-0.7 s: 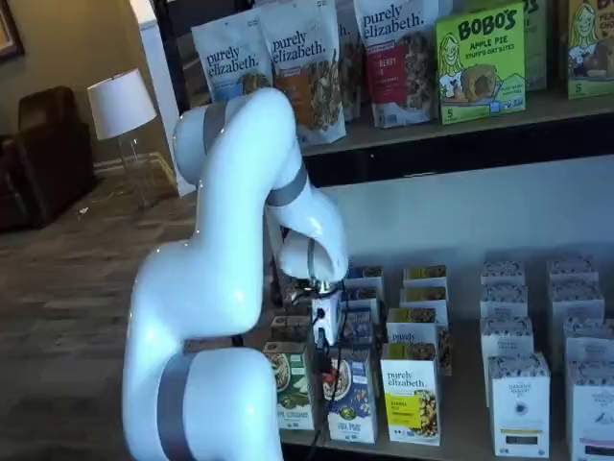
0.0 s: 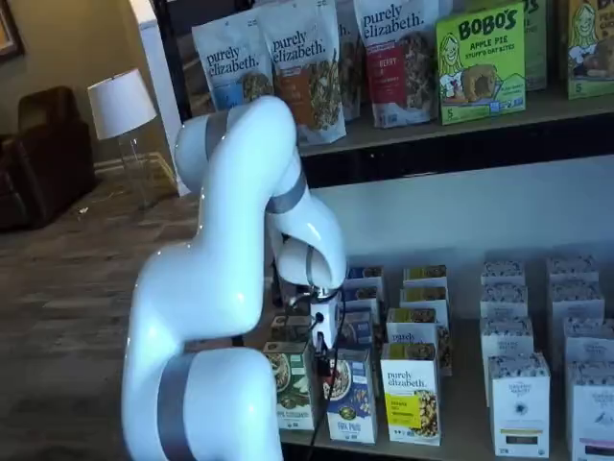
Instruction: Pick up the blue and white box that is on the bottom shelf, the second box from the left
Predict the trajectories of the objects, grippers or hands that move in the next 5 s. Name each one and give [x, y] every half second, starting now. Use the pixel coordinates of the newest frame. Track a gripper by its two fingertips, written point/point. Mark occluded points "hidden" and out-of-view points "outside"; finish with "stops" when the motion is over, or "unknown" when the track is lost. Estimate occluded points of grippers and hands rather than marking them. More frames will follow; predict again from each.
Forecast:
gripper: [325, 372]/[332, 343] [331, 367]/[338, 338] [336, 363]/[342, 336] [338, 368]/[345, 342] [339, 377]/[346, 352] [340, 383]/[347, 358] [340, 387]/[346, 362] [341, 385]/[346, 365] [341, 384]/[345, 368] [340, 385]/[344, 369] [332, 386]/[337, 369]

